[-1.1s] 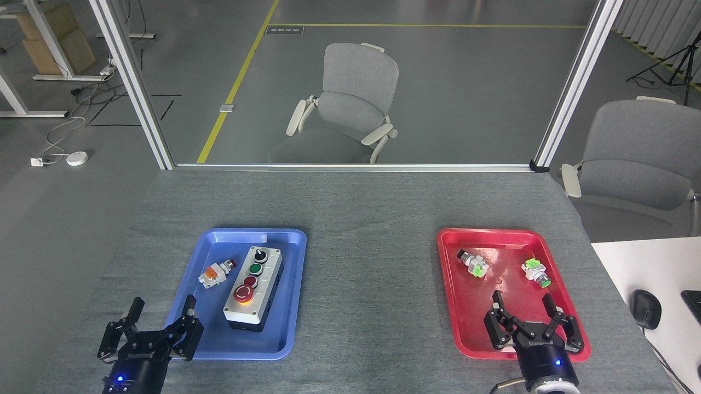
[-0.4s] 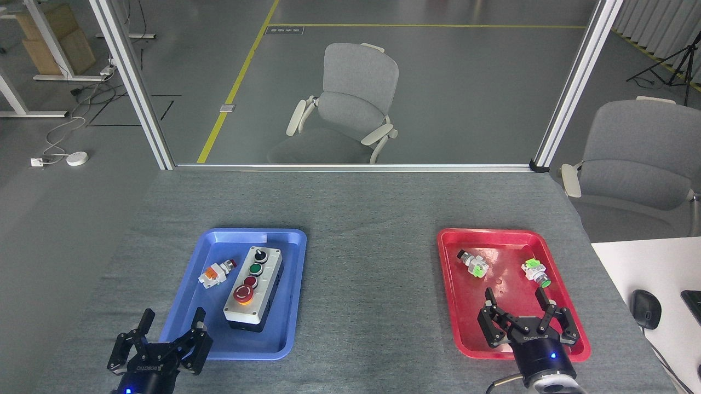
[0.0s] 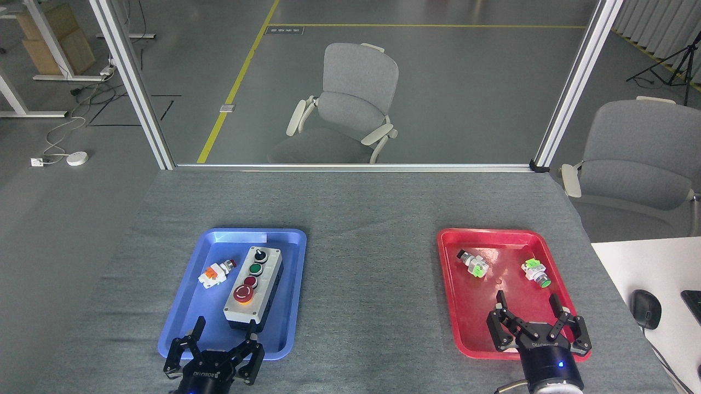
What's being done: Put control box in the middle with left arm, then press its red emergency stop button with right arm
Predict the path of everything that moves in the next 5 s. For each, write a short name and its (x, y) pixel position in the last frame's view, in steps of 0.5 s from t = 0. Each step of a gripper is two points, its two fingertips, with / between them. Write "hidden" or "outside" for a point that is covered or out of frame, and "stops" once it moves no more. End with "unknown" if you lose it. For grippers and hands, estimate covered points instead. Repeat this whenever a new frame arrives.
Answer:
grey control box with buttons: (253, 288) (253, 288) (253, 288) (251, 285) (251, 278) (272, 264) (324, 278) (357, 305) (368, 312) (362, 314) (356, 312)
robot's left gripper: (203, 318)/(249, 319) (215, 315)/(258, 317) (215, 307)/(257, 309) (220, 296)/(261, 298) (247, 289)/(247, 289) (258, 264)/(258, 264) (327, 290)/(327, 290) (350, 314)/(350, 314) (347, 322)/(380, 330) (317, 325)/(358, 336) (216, 335)/(262, 343)
robot's right gripper: (548, 295)/(500, 294) (537, 302)/(490, 302) (537, 304)/(490, 304) (528, 303)/(483, 306) (530, 301)/(485, 304) (531, 294)/(486, 297) (539, 298)/(493, 301) (544, 301)/(498, 303) (539, 301)/(493, 304) (534, 300)/(489, 304) (520, 300)/(476, 305)

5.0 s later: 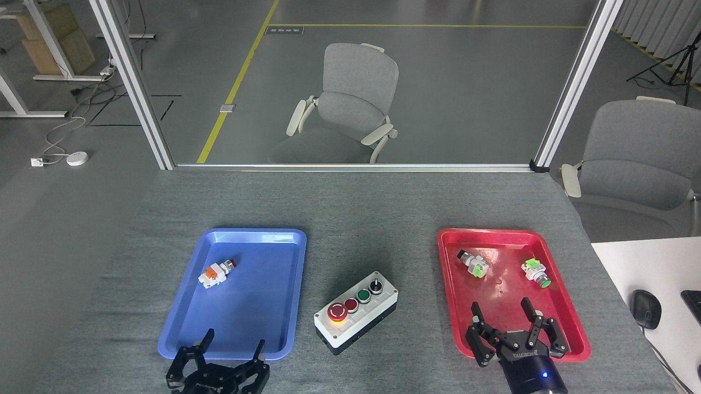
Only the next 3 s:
robot's left gripper: (211, 333)/(257, 340) (100, 275)/(153, 270) (92, 266)/(137, 251) (92, 265)/(137, 250) (103, 268)/(146, 256) (131, 300)/(172, 289) (131, 301)/(172, 288)
robot's right gripper: (519, 299)/(475, 304) (446, 286)/(433, 289) (364, 289)/(364, 289) (331, 299)/(331, 299) (336, 309)/(336, 309) (350, 285)/(350, 285) (493, 303)/(452, 305)

